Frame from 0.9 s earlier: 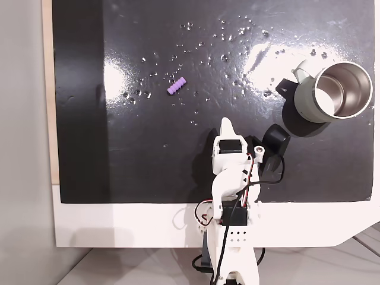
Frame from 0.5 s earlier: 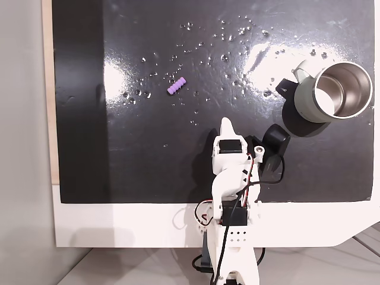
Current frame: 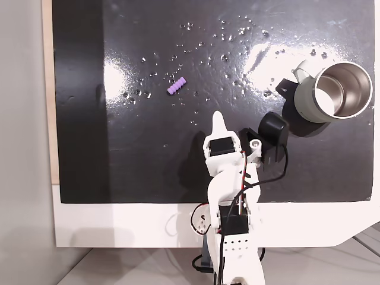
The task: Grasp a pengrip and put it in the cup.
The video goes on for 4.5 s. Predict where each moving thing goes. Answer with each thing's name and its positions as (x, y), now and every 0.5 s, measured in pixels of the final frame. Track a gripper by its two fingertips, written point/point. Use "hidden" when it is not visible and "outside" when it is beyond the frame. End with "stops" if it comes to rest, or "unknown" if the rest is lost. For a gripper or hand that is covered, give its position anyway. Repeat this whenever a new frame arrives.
gripper: (222, 117)/(222, 117) (207, 87)/(206, 84) (190, 87)/(183, 69) (185, 90)/(179, 72) (181, 96)/(175, 80) (179, 97)/(179, 95) (183, 94)/(183, 93) (210, 87)/(210, 87) (312, 104)/(312, 104) (355, 98)/(355, 97)

